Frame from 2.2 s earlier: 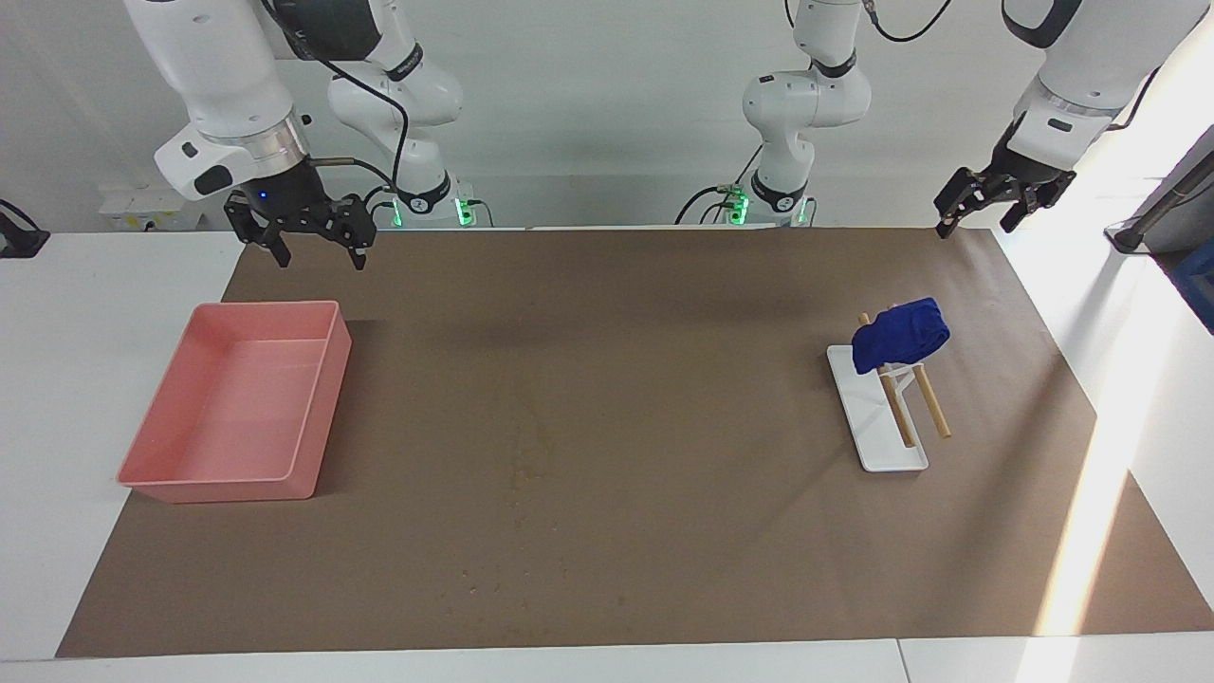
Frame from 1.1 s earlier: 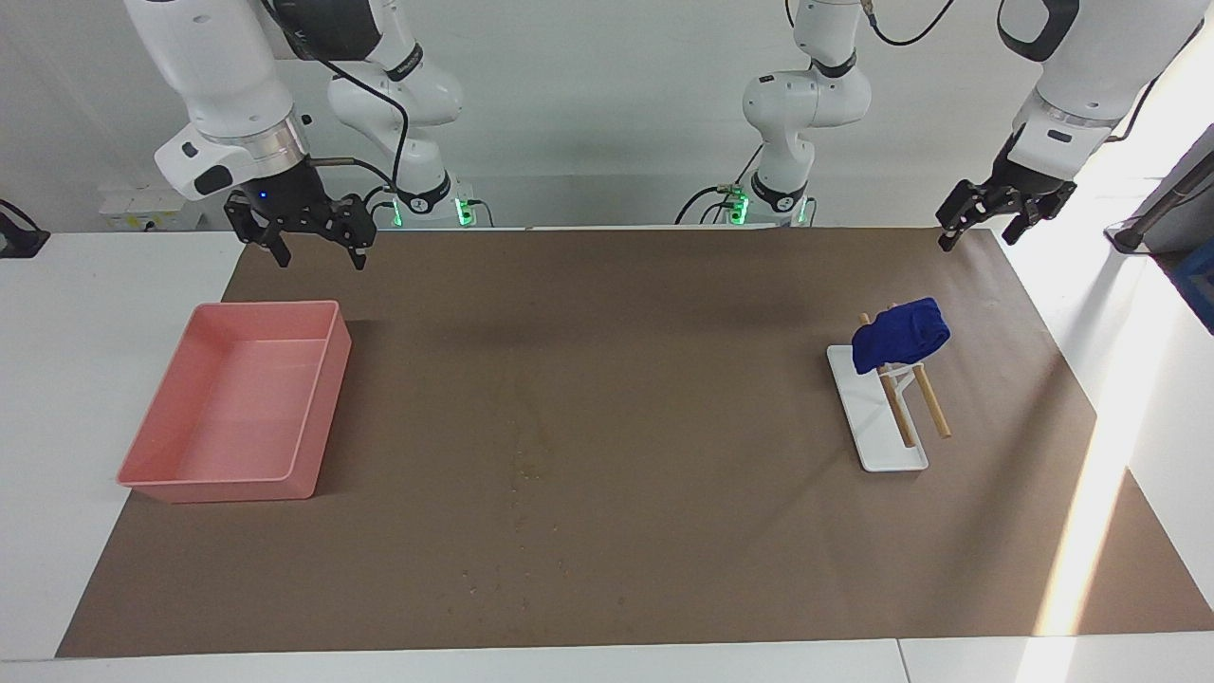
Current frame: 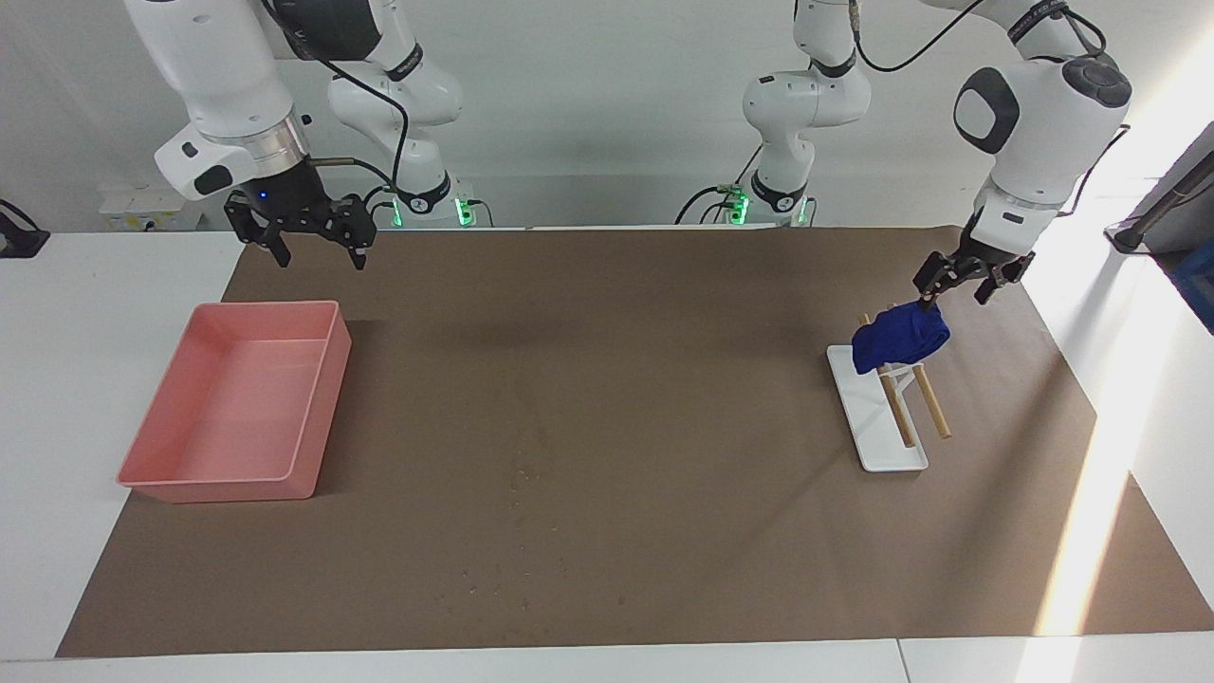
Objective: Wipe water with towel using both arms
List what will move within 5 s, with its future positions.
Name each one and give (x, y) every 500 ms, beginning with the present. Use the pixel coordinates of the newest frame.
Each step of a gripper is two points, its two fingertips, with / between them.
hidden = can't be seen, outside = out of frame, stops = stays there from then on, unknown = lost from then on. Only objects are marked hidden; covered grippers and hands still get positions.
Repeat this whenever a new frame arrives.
blue towel: (899, 336) (899, 338) (897, 340) (891, 327) (875, 292) (821, 287) (730, 298) (668, 290) (603, 280) (590, 276) (588, 277)
robot's left gripper: (920, 317)/(971, 309) (910, 326)/(960, 318) (904, 330)/(922, 326) (907, 307)/(914, 305) (895, 269)/(901, 266) (824, 269)/(828, 264) (721, 275)/(722, 270) (651, 262)/(650, 256) (606, 250)/(601, 244) (594, 244)/(589, 238) (589, 241)/(584, 235)
robot's right gripper: (289, 262)/(359, 264) (289, 262)/(359, 264) (289, 262)/(359, 264) (289, 262)/(359, 264) (289, 262)/(359, 264) (296, 259)/(365, 262) (397, 247)/(450, 264) (500, 227)/(535, 256) (544, 231)/(567, 268) (552, 237)/(572, 276) (562, 244)/(576, 282)

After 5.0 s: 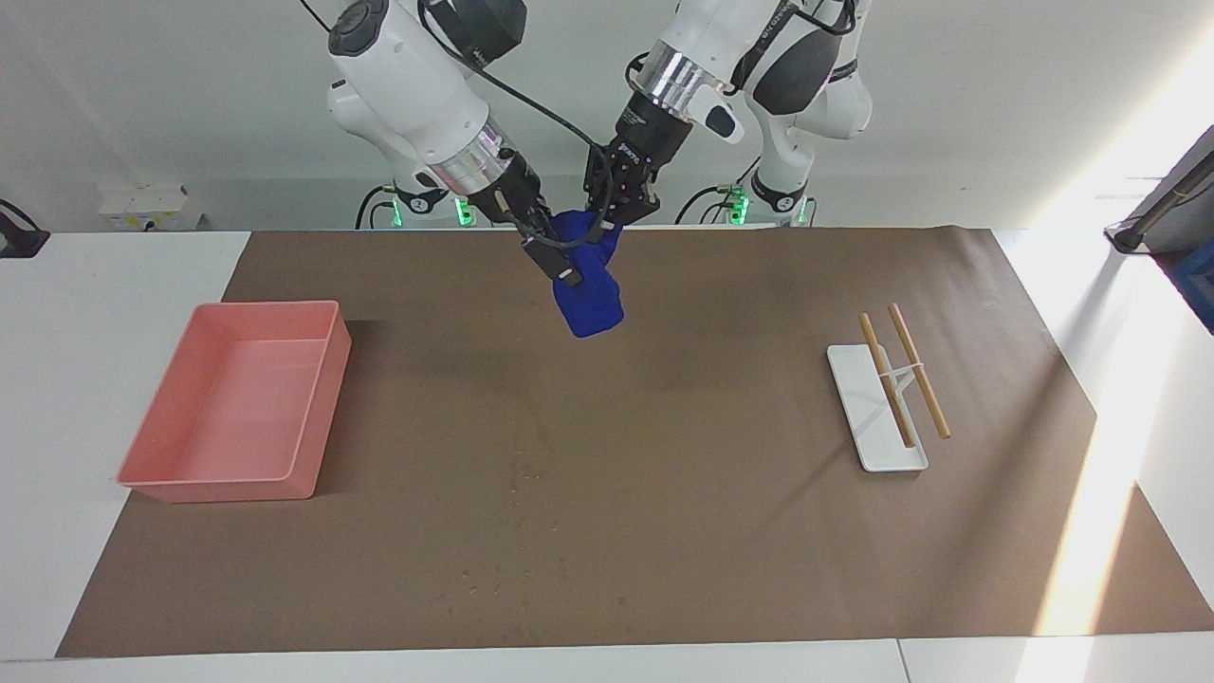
blue towel: (588, 277) (582, 275) (579, 277) (552, 296) (503, 357) (488, 445) (490, 508) (503, 527) (516, 514) (523, 490) (525, 425)
robot's left gripper: (589, 241)/(584, 235) (587, 240)/(582, 234) (592, 244)/(580, 229) (660, 265)/(634, 227) (734, 271)/(724, 229) (798, 262)/(805, 220) (858, 250)/(881, 215) (871, 246)/(904, 216) (880, 244)/(914, 215) (905, 231)/(959, 218) (932, 240)/(989, 231)
robot's right gripper: (562, 244)/(576, 282) (569, 263)/(572, 275) (567, 268)/(569, 276) (526, 299)/(528, 308) (482, 346)/(481, 354) (475, 441)/(475, 450) (476, 503)/(477, 511) (501, 523)/(503, 531) (501, 501)/(503, 509) (518, 472)/(521, 480) (515, 421)/(519, 428)

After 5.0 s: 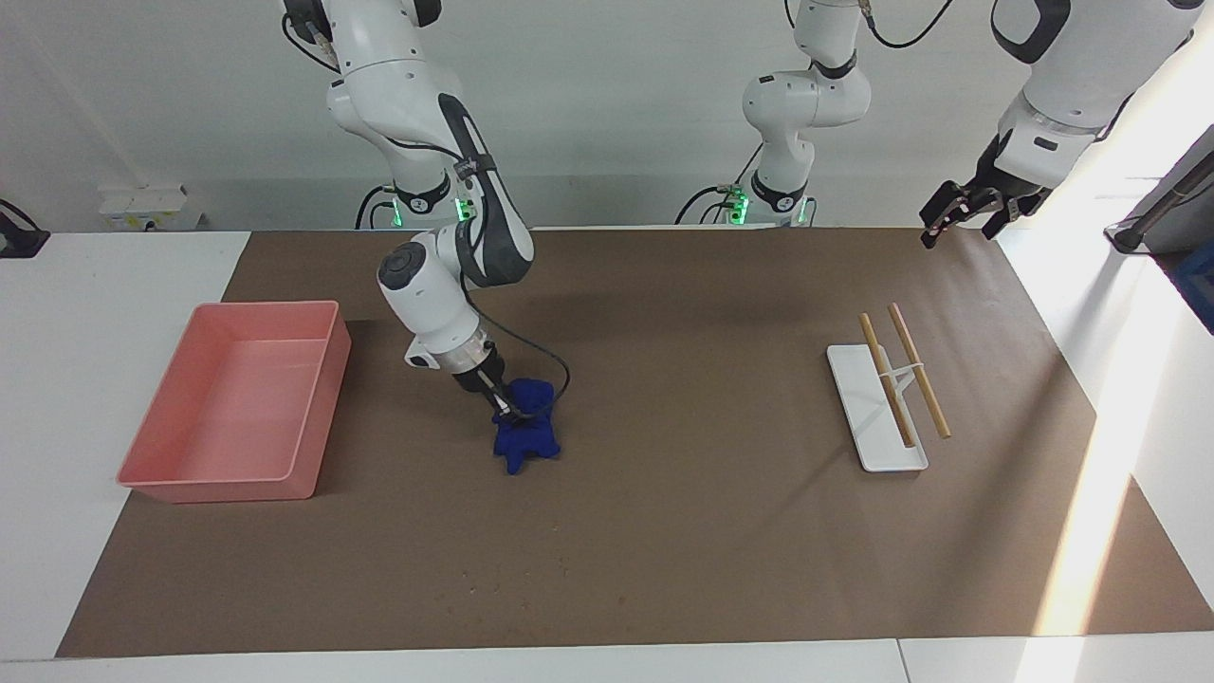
blue towel: (525, 423) (525, 396) (524, 376) (511, 365) (478, 375) (440, 367) (331, 344) (284, 345) (266, 350) (267, 356) (262, 360)
robot's left gripper: (932, 242)/(988, 233) (926, 256)/(983, 248) (924, 255)/(983, 250) (921, 255)/(981, 250) (921, 254)/(981, 249) (908, 255)/(970, 251) stops
robot's right gripper: (515, 419)/(519, 426) (513, 384)/(517, 390) (512, 363)/(519, 368) (495, 363)/(502, 366) (454, 375)/(461, 378) (407, 359)/(415, 362) (315, 327)/(325, 330) (224, 346)/(236, 348) (247, 346)/(258, 347) (228, 345)/(277, 346) (254, 334)/(316, 337)

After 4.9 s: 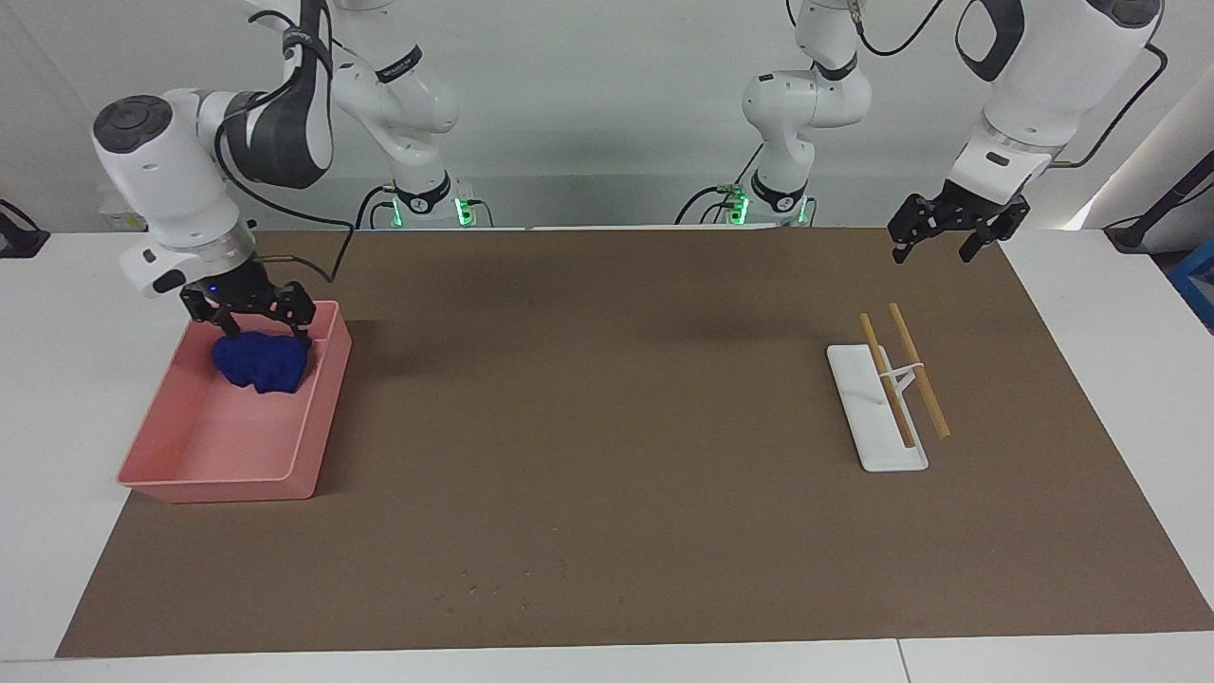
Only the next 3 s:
robot's right gripper: (242, 335)/(304, 337) (319, 310)/(382, 317) (300, 288)/(369, 296) (282, 278)/(351, 289) (274, 256)/(341, 268) (286, 253)/(351, 261) (290, 254)/(356, 262)

